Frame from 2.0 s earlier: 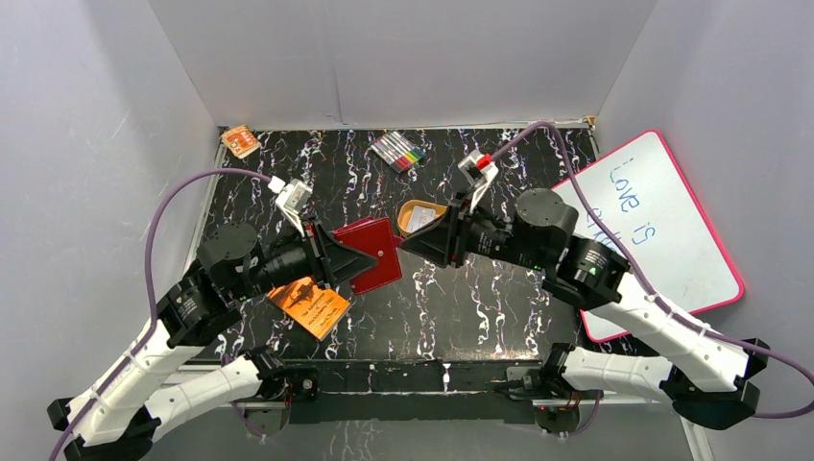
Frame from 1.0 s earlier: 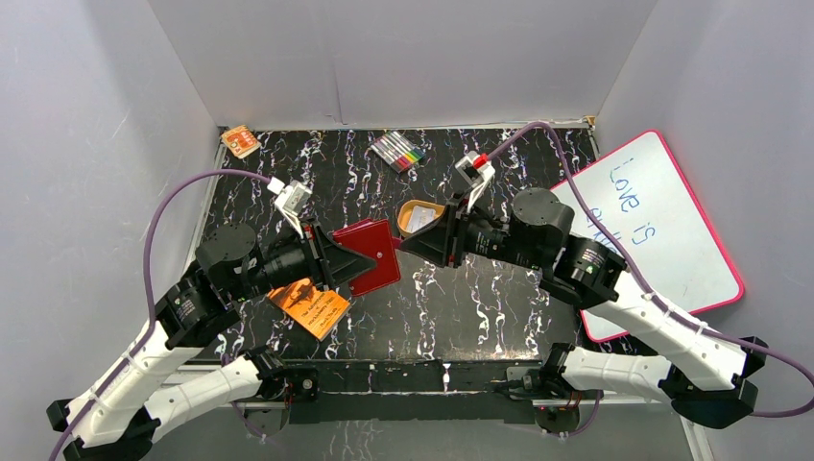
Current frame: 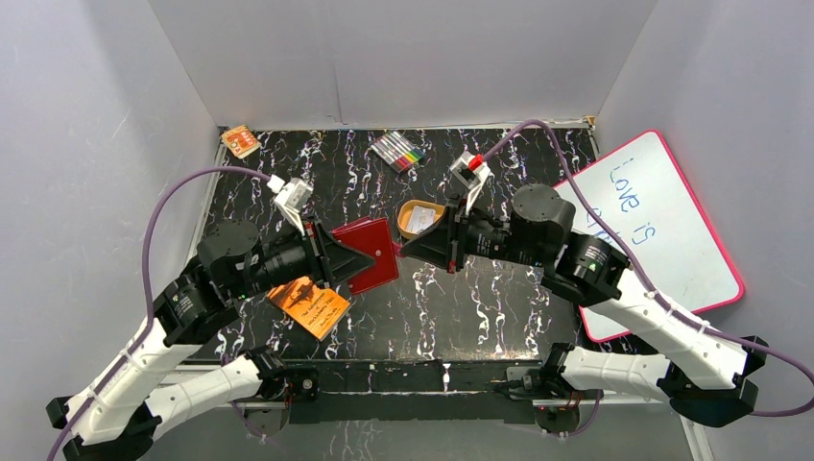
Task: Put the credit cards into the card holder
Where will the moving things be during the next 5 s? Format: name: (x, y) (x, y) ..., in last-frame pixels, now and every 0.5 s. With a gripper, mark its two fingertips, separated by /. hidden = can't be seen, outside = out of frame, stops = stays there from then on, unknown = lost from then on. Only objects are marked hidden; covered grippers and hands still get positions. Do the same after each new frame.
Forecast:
red card holder: (365, 255) (370, 252) (372, 252) (373, 252) (372, 252) (370, 254) (369, 262) (367, 265) (361, 266) (354, 269) (354, 263)
robot's left gripper: (373, 257)/(374, 258) (378, 254)/(380, 255) (378, 255)/(380, 256) (379, 255)/(381, 256) (378, 254)/(380, 255) (377, 256)/(379, 257) (373, 253)/(377, 255) (370, 254)/(373, 255) (361, 255)/(363, 257) (362, 258)/(364, 261) (357, 250)/(365, 265)
robot's right gripper: (402, 248)/(402, 248) (394, 249)/(394, 249) (392, 249)/(392, 249) (393, 248)/(393, 248) (392, 248)/(392, 248) (387, 250)/(387, 250) (384, 251)/(384, 251) (383, 253)/(383, 253) (391, 272)/(403, 252) (376, 282)/(379, 270) (372, 273)/(372, 272)

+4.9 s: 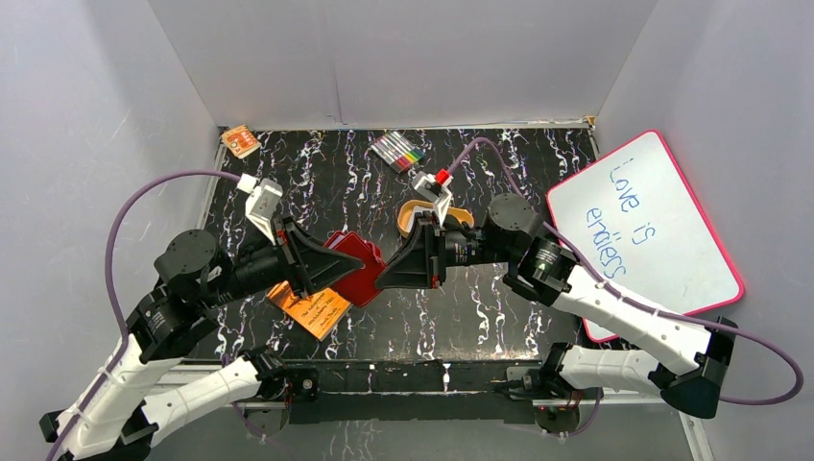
red card holder: (354, 269) (355, 247) (357, 239) (358, 238) (351, 237) (351, 239) (352, 239) (356, 237) (361, 233) stops
robot's left gripper: (362, 257)/(363, 260) (352, 254)/(361, 268) (358, 243)/(365, 253) (362, 248)/(362, 249) (353, 247)/(354, 248) (355, 250)/(356, 251) (356, 250)/(357, 251) (357, 243)/(358, 244) (364, 239)/(366, 240) stops
robot's right gripper: (374, 281)/(374, 279) (377, 263)/(377, 262) (378, 254)/(378, 253) (381, 261)/(384, 252) (400, 237)/(408, 222) (385, 234)/(393, 224) (389, 228)/(390, 226) (388, 224)/(388, 224) (382, 230)/(382, 230) stops

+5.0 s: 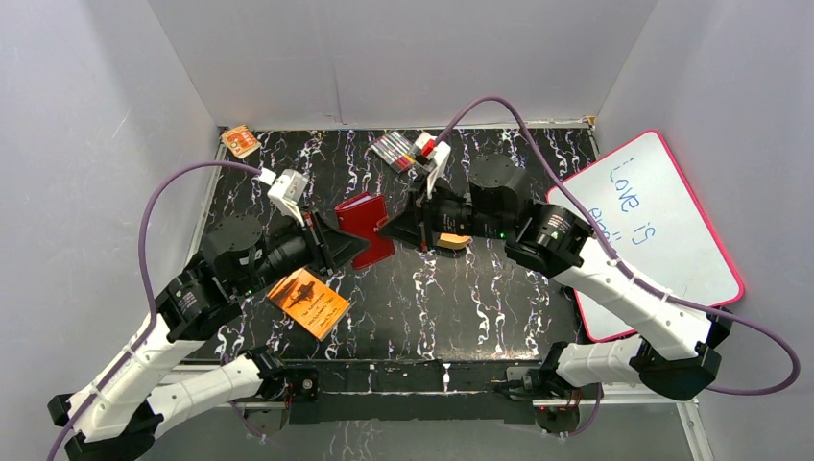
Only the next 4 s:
red card holder: (365, 230) (365, 233) (369, 234) (371, 235) (374, 246) (376, 268) (394, 300) (392, 301) (388, 303)
robot's left gripper: (368, 240)/(369, 241) (368, 243)/(370, 243) (372, 244)/(374, 245) (375, 246)/(377, 247) (377, 247)/(378, 248) (363, 253)/(365, 253) (387, 297)/(389, 297) (395, 307)/(397, 307) (361, 311)/(381, 308)
robot's right gripper: (379, 231)/(379, 231) (379, 234)/(379, 234) (380, 236)/(380, 236) (381, 238)/(381, 238) (376, 243)/(376, 243) (375, 265)/(391, 239) (417, 254)/(444, 234) (423, 262)/(454, 248) (426, 259)/(458, 245)

